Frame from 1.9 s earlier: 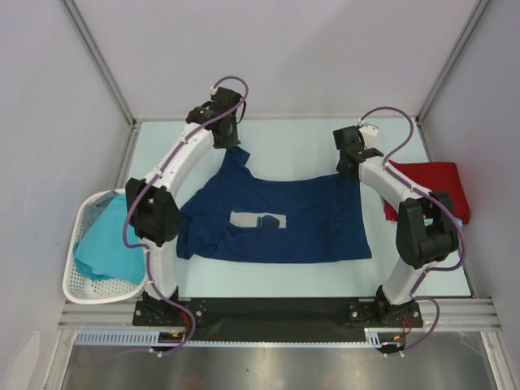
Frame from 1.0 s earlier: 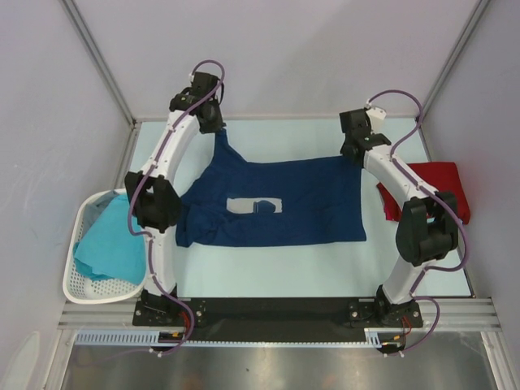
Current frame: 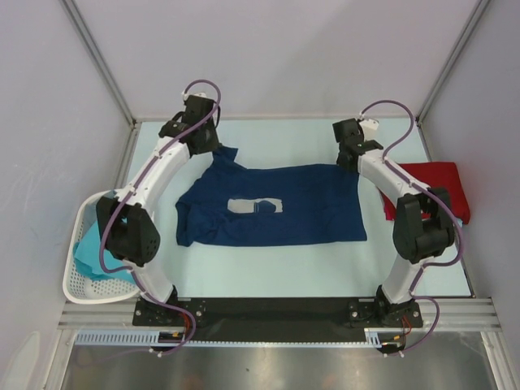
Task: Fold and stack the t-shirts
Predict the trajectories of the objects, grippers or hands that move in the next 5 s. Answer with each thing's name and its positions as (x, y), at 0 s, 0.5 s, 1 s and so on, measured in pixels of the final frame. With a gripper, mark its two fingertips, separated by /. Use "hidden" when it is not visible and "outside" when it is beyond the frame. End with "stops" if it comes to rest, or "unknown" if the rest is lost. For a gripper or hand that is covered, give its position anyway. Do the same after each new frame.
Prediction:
navy blue t-shirt: (274, 206) (273, 209) (272, 213) (271, 215) stops
robot's left gripper: (213, 147)/(213, 147) (212, 168)/(212, 168) (207, 181)/(207, 181) (204, 197)/(204, 197) (205, 208)/(205, 208) (208, 217)/(208, 217) (201, 216)/(216, 213) (211, 187)/(227, 183) (224, 192)/(237, 190) (227, 193)/(240, 191) (228, 200)/(240, 198)
robot's right gripper: (351, 164)/(351, 164) (346, 182)/(346, 182) (350, 190)/(350, 190) (353, 199)/(353, 199) (356, 204)/(356, 204) (356, 205)/(356, 205) (351, 201)/(362, 204) (346, 185)/(350, 187) (341, 190)/(343, 191) (342, 192)/(342, 192) (341, 187)/(341, 187)

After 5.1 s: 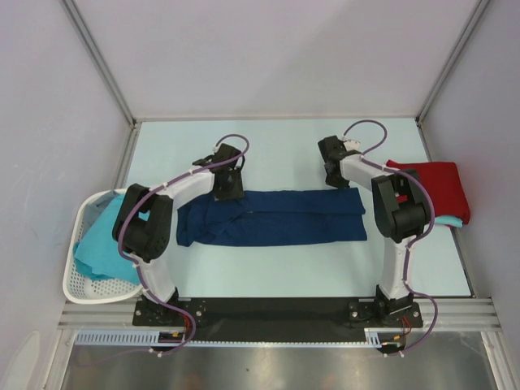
robot's left gripper: (229, 200)/(240, 198) (229, 201)/(241, 199) (233, 205)/(245, 204) (233, 205)/(245, 204) (233, 206)/(245, 205) stops
robot's right gripper: (341, 186)/(341, 186) (338, 181)/(346, 183) (346, 198)/(355, 200) (346, 203)/(352, 205) (345, 197)/(354, 199) (347, 190)/(355, 192) (345, 195)/(352, 197) (346, 196)/(346, 196) (347, 194)/(347, 194) (347, 189)/(347, 189) (347, 186)/(347, 186)

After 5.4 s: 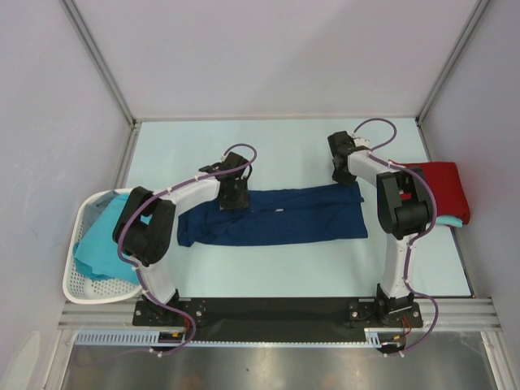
robot's left gripper: (234, 210)/(246, 209) (234, 210)/(246, 209) (237, 211)/(248, 210) (237, 211)/(249, 210) (237, 211)/(249, 210) (237, 212)/(249, 211) (222, 209)/(235, 208) (208, 217)/(220, 215) (214, 202)/(225, 200) (229, 212)/(241, 211) (230, 216)/(237, 215)
robot's right gripper: (346, 183)/(346, 183) (348, 176)/(357, 179) (352, 193)/(361, 197) (354, 198)/(363, 201) (358, 200)/(359, 200) stops

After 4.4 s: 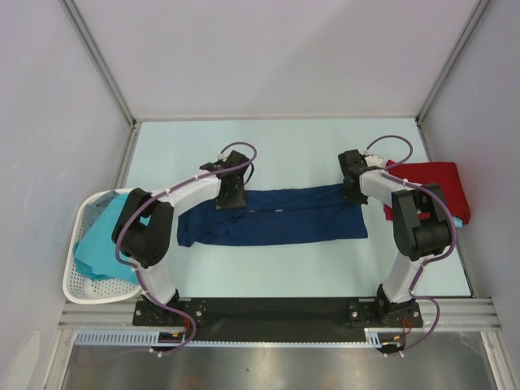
navy blue t-shirt: (272, 216) (272, 216) (272, 216) (272, 216) (272, 216) (272, 216) (272, 216) (272, 212) (274, 206) (274, 203) (274, 201)
robot's left gripper: (228, 209)/(239, 208) (230, 217)/(237, 217) (229, 214)/(236, 213) (226, 218)/(236, 217) (231, 220)/(238, 219) (233, 218)/(233, 218) (231, 193)/(231, 193) (208, 170)/(208, 170) (203, 147)/(203, 147) (195, 144)/(195, 144) (193, 134)/(193, 134)
robot's right gripper: (358, 200)/(358, 200) (358, 200)/(358, 200) (358, 200)/(358, 200) (358, 200)/(358, 200) (358, 200)/(358, 200) (357, 200)/(357, 200) (355, 193)/(355, 193) (354, 165)/(354, 165) (360, 157)/(360, 157) stops

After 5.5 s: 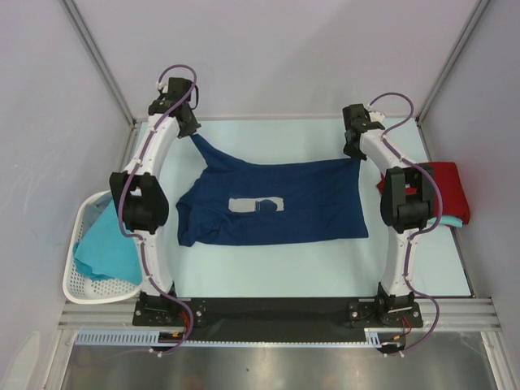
navy blue t-shirt: (274, 201) (274, 201) (273, 203) (272, 205) (272, 207) (271, 209) (271, 211) stops
robot's left gripper: (189, 133)/(189, 133) (190, 135)/(190, 135) (186, 144)/(186, 144) (184, 162)/(184, 162) (182, 175)/(182, 175) (183, 184)/(183, 184) (186, 197)/(186, 197) (184, 199)/(184, 199) (184, 200)/(184, 200) (186, 206)/(186, 206) (193, 211)/(193, 211)
robot's right gripper: (357, 157)/(357, 157) (357, 156)/(357, 156) (360, 160)/(360, 160) (358, 173)/(358, 173) (360, 180)/(360, 180) (359, 185)/(359, 185) (360, 196)/(360, 196) (362, 197)/(362, 197) (363, 193)/(363, 193) (364, 198)/(364, 198) (366, 198)/(366, 198)

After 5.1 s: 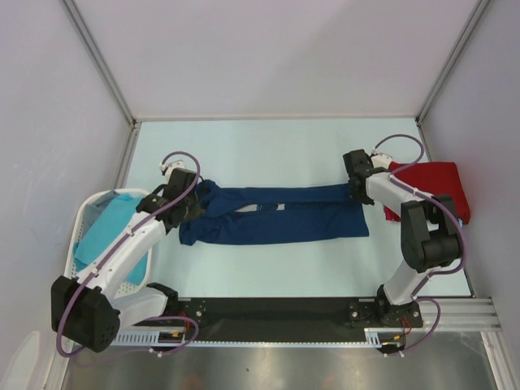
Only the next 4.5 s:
navy blue t-shirt: (272, 214) (275, 210) (278, 206) (278, 204) (274, 205) (277, 202) (277, 199) (276, 198) (276, 200) (276, 204)
robot's left gripper: (194, 211)/(194, 211) (195, 204)/(195, 204) (198, 174)/(198, 174) (199, 165)/(199, 165) (187, 165)/(187, 165) (185, 160)/(185, 160) (177, 155)/(177, 155) (169, 156)/(169, 156) (170, 157)/(170, 157) (171, 168)/(171, 168)
robot's right gripper: (366, 199)/(366, 199) (367, 191)/(367, 191) (354, 149)/(354, 149) (354, 150)/(354, 150) (363, 163)/(363, 163) (367, 155)/(367, 155) (366, 154)/(366, 154) (365, 154)/(365, 154) (365, 155)/(365, 155) (365, 167)/(365, 167)

